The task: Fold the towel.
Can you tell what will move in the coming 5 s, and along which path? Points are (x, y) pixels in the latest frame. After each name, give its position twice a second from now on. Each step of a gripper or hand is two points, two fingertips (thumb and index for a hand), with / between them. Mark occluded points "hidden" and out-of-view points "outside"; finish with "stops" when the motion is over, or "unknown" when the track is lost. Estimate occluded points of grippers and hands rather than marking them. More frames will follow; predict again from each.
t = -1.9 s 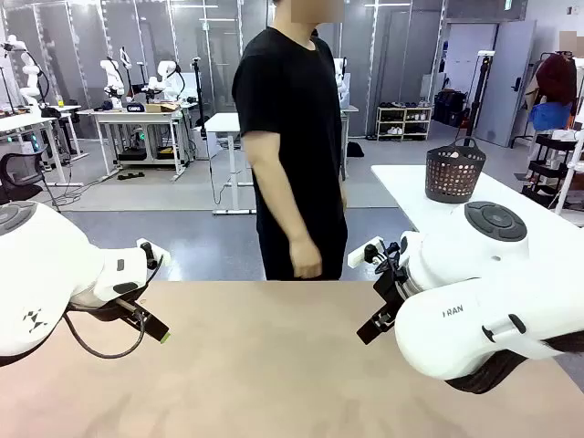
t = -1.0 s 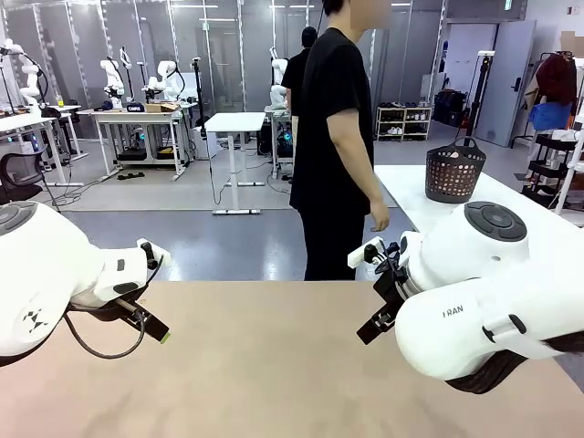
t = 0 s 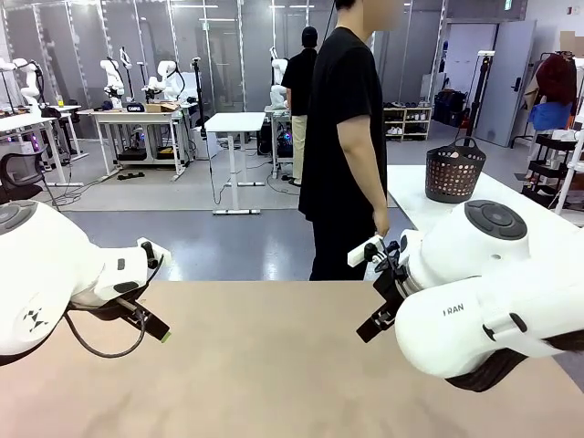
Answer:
black perforated basket: (454, 173) (454, 173) (454, 173) (454, 173) (454, 173) (450, 172) (440, 169) (408, 155) (341, 168) (354, 204) (390, 244)
pink towel: (454, 174) (454, 174) (454, 174) (454, 174) (454, 174) (450, 173) (441, 171) (408, 159) (341, 173) (353, 207) (388, 245)
hand on the left: (388, 229)/(380, 239) (388, 234)/(376, 242) (388, 238)/(373, 247) (386, 244)/(370, 253) (377, 250)/(361, 258) (364, 244)/(350, 250) (357, 221)/(348, 226) (311, 221)/(305, 226) (249, 235)/(244, 242) (248, 244)/(243, 252) (262, 252)/(259, 260)
hand on the right: outside outside outside outside outside (415, 150)/(417, 163) (411, 153)/(412, 168) (383, 126)/(384, 143) (357, 126)/(354, 142) (372, 160)/(371, 172) (397, 200)/(400, 207)
robot's left gripper: (166, 339)/(137, 319) (172, 293)/(145, 285) (64, 202)/(76, 235) outside outside outside stops
robot's right gripper: (394, 316)/(363, 339) (382, 266)/(350, 276) (427, 239)/(418, 212) (521, 255)/(540, 210) (531, 254)/(551, 208) (534, 255)/(555, 209) (537, 254)/(557, 208) outside outside stops

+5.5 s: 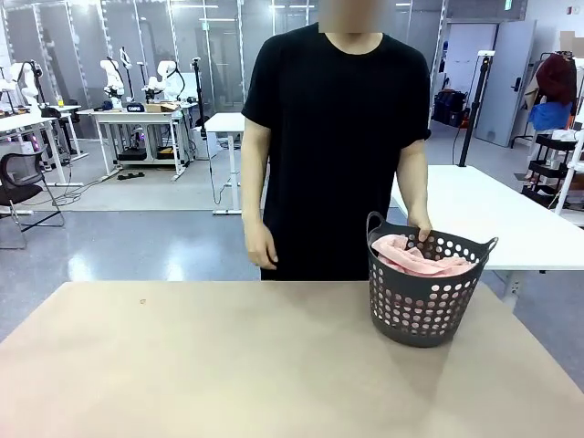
pink towel: (422, 282) (422, 282) (421, 286) (324, 146) (288, 258) (266, 325) (267, 308) (277, 287) (275, 271) (258, 259) (245, 251)
hand on the left: (276, 260)/(275, 268) (436, 251)/(448, 255) (427, 276)/(435, 284) (278, 142)/(279, 155) (259, 225)/(247, 238) (261, 275)/(238, 287) (282, 220)/(273, 229) (264, 245)/(258, 264) (241, 215)/(248, 230) (210, 170)/(223, 183) (178, 142)/(194, 155)
hand on the right: (422, 240)/(428, 243) (422, 240)/(429, 243) (430, 235)/(427, 245) (431, 237)/(424, 245) (416, 232)/(419, 238) (356, 258)/(370, 259) (284, 222)/(297, 238) (308, 185)/(305, 200) (327, 190)/(323, 209) (331, 193)/(326, 215) (339, 194)/(332, 217)

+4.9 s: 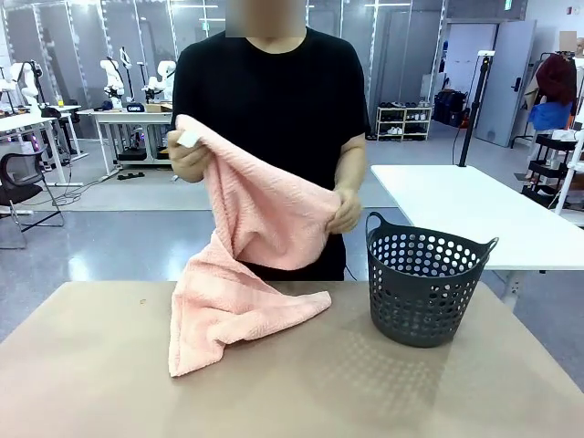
pink towel: (245, 249) (248, 261) (246, 265) (247, 265) (254, 259) (258, 255) (262, 253) stops
hand on the left: (185, 133)/(203, 146) (147, 177)/(158, 190) (134, 190)/(144, 205) (134, 191)/(144, 205) (142, 184)/(151, 197) (145, 181)/(154, 193) (149, 178)/(158, 189) (153, 179)/(163, 191) (156, 180)/(167, 193) stops
hand on the right: (334, 195)/(328, 220) (361, 191)/(351, 208) (365, 192)/(353, 209) (370, 193)/(357, 210) (384, 189)/(368, 202) (393, 184)/(375, 196) (398, 183)/(381, 196) (401, 184)/(383, 196) (404, 184)/(385, 195) stops
robot's left gripper: outside outside outside outside outside outside (43, 192)/(64, 167) (72, 215)/(94, 181) (72, 215)/(95, 181) (97, 189)/(115, 155) (151, 167)/(161, 133)
robot's right gripper: outside outside outside outside outside outside (581, 198)/(575, 206) (523, 219)/(523, 251) (523, 219)/(525, 250) (489, 183)/(499, 222) (417, 136)/(433, 178)

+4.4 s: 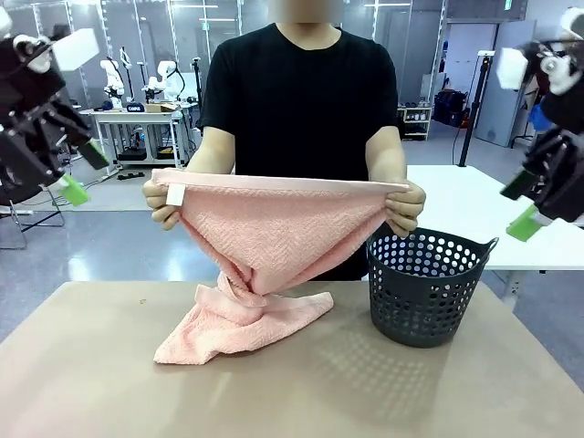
pink towel: (266, 255) (266, 255) (266, 255) (265, 254) (264, 253) (264, 253) (263, 253) (263, 252) (263, 252) (263, 247) (263, 241)
hand on the left: (157, 179)/(168, 192) (157, 177)/(168, 190) (157, 176)/(168, 187) (155, 175)/(166, 186) (154, 174)/(165, 186) (153, 173)/(164, 185) (152, 173)/(163, 186) (157, 185)/(167, 199) (176, 245)/(184, 260) (189, 244)/(191, 259) (199, 229)/(196, 242)
hand on the right: (405, 184)/(387, 195) (406, 184)/(388, 196) (407, 184)/(389, 196) (407, 183)/(389, 194) (406, 182)/(388, 193) (404, 180)/(387, 191) (401, 177)/(386, 188) (397, 181)/(385, 193) (382, 213)/(379, 229) (371, 224)/(365, 240) (361, 231)/(349, 244)
robot's left gripper: (87, 199)/(107, 165) (141, 168)/(151, 134) (170, 168)/(180, 136) (185, 190)/(195, 161) (191, 216)/(201, 191) (193, 217)/(200, 198) (195, 213)/(197, 208) stops
robot's right gripper: (503, 196)/(510, 232) (430, 144)/(447, 186) (389, 129)/(400, 169) (371, 156)/(380, 191) (367, 184)/(373, 216) (363, 204)/(364, 214) (361, 208)/(362, 212) (360, 207)/(360, 208) stops

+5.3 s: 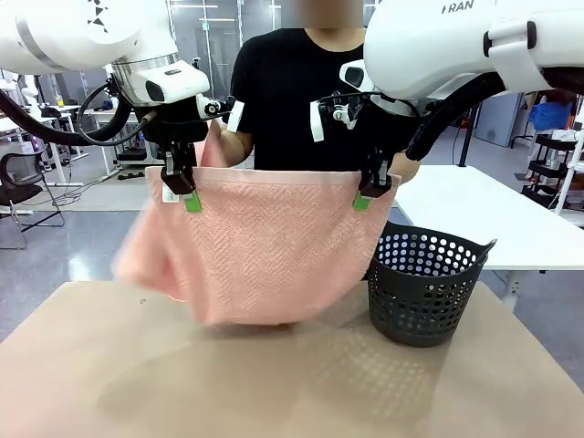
pink towel: (258, 239) (287, 249) (292, 248) (288, 248) (286, 241) (281, 245) (281, 242) (277, 242) (270, 243) (270, 245) (272, 249)
hand on the left: (216, 130)/(210, 140) (323, 133)/(331, 150) (266, 220)/(262, 237) (268, 228)/(260, 243) (334, 142)/(341, 149) (291, 151)/(294, 163) (240, 178)/(237, 191) (200, 171)/(197, 183) (167, 141)/(168, 152) (159, 143)/(160, 154) (156, 153)/(156, 163)
hand on the right: (339, 194)/(321, 201) (321, 154)/(306, 165) (341, 168)/(324, 178) (321, 161)/(297, 167) (341, 153)/(333, 162) (308, 142)/(297, 149) (304, 125)/(293, 136) (312, 118)/(302, 131) (328, 119)/(320, 133) (347, 133)/(341, 148) (366, 149)/(362, 166)

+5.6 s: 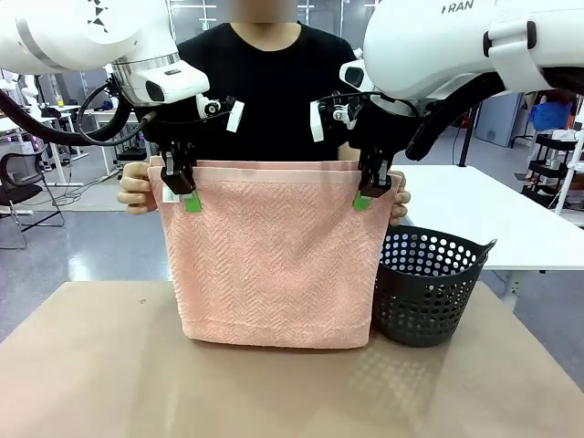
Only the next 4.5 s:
hand on the left: (153, 164)/(152, 174) (156, 165)/(158, 175) (158, 166)/(163, 176) (160, 165)/(166, 176) (161, 162)/(167, 175) (163, 159)/(168, 174) (157, 157)/(167, 170) (153, 154)/(166, 167) (153, 152)/(163, 165) (161, 153)/(163, 165)
hand on the right: (390, 169)/(388, 187) (389, 171)/(384, 188) (389, 173)/(381, 189) (389, 174)/(379, 190) (388, 175)/(379, 189) (388, 176)/(379, 189) (389, 169)/(379, 182) (392, 163)/(380, 175) (394, 161)/(381, 173) (388, 157)/(377, 171)
robot's left gripper: (196, 210)/(197, 209) (197, 210)/(197, 209) (197, 210)/(197, 209) (195, 214)/(199, 204) (193, 201)/(198, 186) (176, 161)/(186, 129) (181, 165)/(190, 129) (191, 178)/(201, 145) (199, 200)/(205, 181) (199, 199)/(202, 190)
robot's right gripper: (358, 207)/(358, 208) (358, 208)/(358, 208) (358, 208)/(358, 208) (357, 203)/(359, 213) (359, 178)/(362, 207) (356, 140)/(360, 178) (354, 133)/(359, 172) (354, 148)/(357, 185) (351, 175)/(354, 201) (349, 184)/(351, 197)

